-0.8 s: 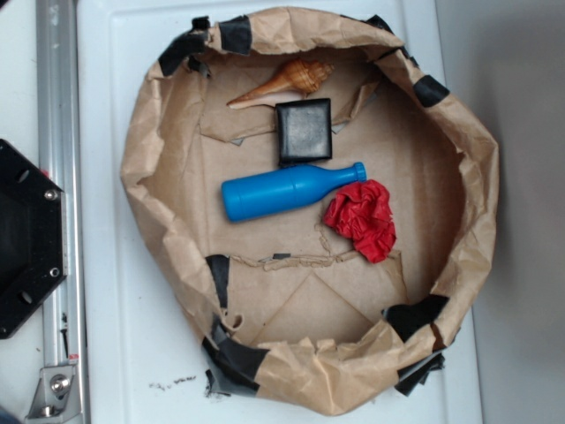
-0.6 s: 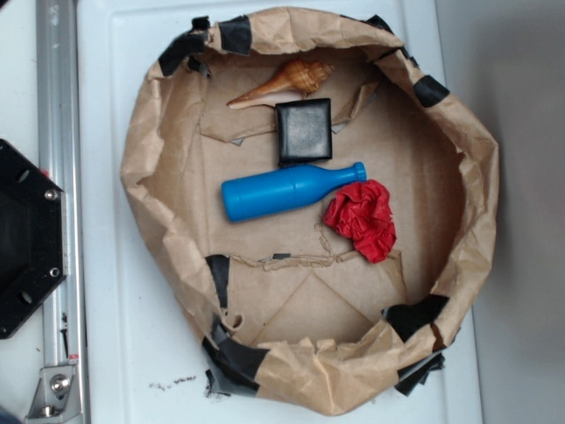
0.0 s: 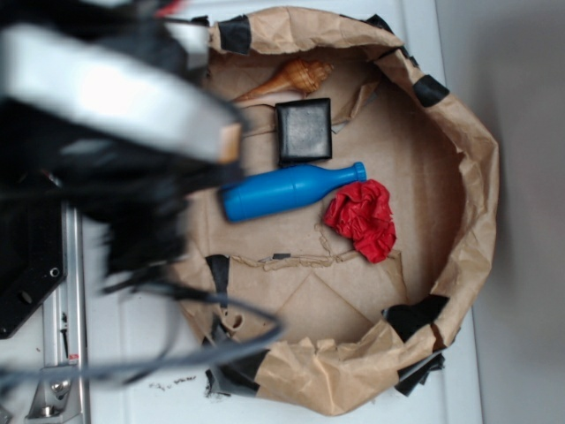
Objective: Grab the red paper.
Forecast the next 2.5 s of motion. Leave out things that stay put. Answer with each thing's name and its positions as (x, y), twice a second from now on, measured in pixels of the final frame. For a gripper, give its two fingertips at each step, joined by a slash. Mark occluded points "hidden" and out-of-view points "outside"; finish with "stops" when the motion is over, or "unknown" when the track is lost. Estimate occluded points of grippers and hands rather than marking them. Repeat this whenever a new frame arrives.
crumpled red paper: (361, 220) (361, 220) hidden (370, 221) (372, 220) (369, 235)
robot's right gripper: (175, 70)/(165, 193) (353, 151)/(325, 233) (383, 171)/(348, 243) (407, 158)/(373, 229) (391, 196)/(364, 258) (370, 207)/(347, 262)

